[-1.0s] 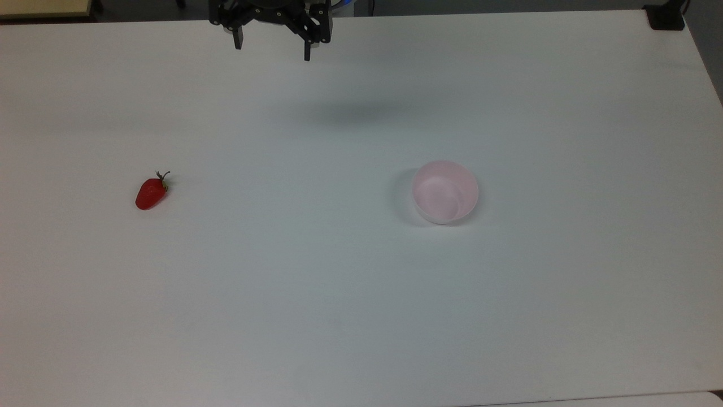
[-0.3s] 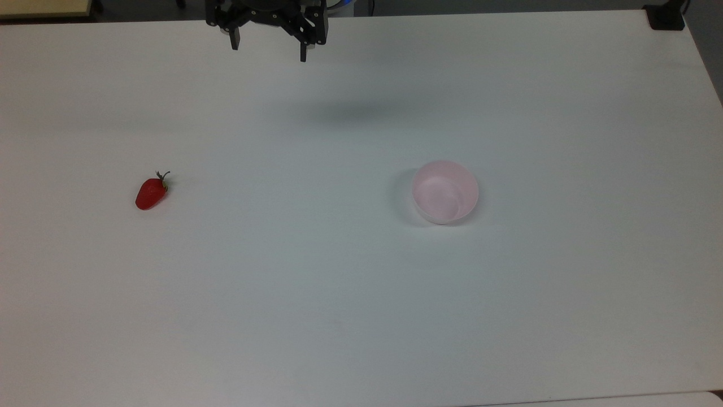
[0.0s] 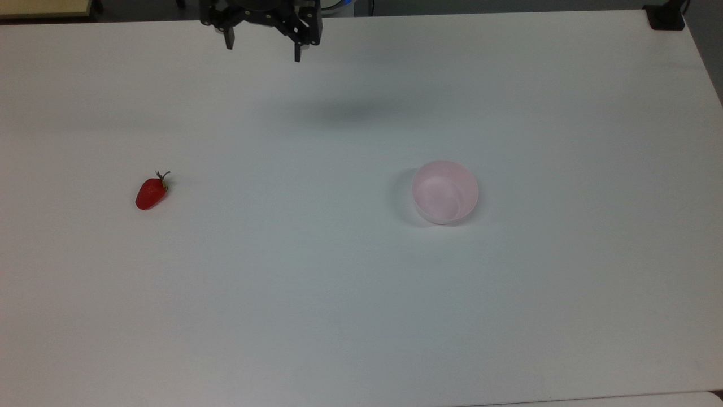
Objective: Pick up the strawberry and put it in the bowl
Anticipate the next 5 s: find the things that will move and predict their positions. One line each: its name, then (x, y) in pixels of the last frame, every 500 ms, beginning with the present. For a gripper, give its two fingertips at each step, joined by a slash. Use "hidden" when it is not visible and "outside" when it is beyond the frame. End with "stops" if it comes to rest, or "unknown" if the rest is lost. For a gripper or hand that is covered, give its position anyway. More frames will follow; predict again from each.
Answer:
red strawberry: (152, 192) (152, 192) (152, 192) (152, 192) (152, 192) (154, 193) (193, 206) (351, 199) (420, 190) (441, 193) (446, 199)
gripper: (232, 45)/(294, 57) (192, 50)/(251, 66) (148, 86)/(194, 114) (138, 144)/(166, 176) (144, 174)/(166, 204) (149, 183)/(164, 202) (185, 202)/(202, 218) (346, 199)/(370, 207) (426, 186)/(451, 191) (423, 180)/(470, 188) (364, 123)/(421, 130)

